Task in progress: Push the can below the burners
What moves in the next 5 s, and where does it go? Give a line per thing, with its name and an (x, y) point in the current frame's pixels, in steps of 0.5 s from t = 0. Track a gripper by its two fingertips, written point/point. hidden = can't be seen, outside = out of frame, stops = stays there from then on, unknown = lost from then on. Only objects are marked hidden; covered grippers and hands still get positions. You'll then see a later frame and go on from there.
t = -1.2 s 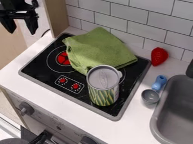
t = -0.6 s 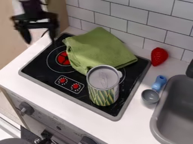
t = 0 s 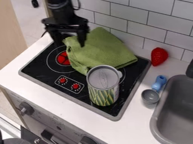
green bean can: (103, 85) (103, 85) (103, 86) (102, 88) (97, 93) (94, 96) (91, 99) (89, 102) (87, 103) stops
black robot gripper: (59, 45)/(82, 47) (81, 48)/(104, 53) (90, 56)/(113, 63) (94, 64)/(115, 73) (89, 70)/(111, 80) (86, 73)/(108, 83) (83, 75)/(105, 86) (80, 76)/(102, 87) (77, 74)/(100, 83) (85, 67)/(108, 76) (88, 62)/(112, 70)

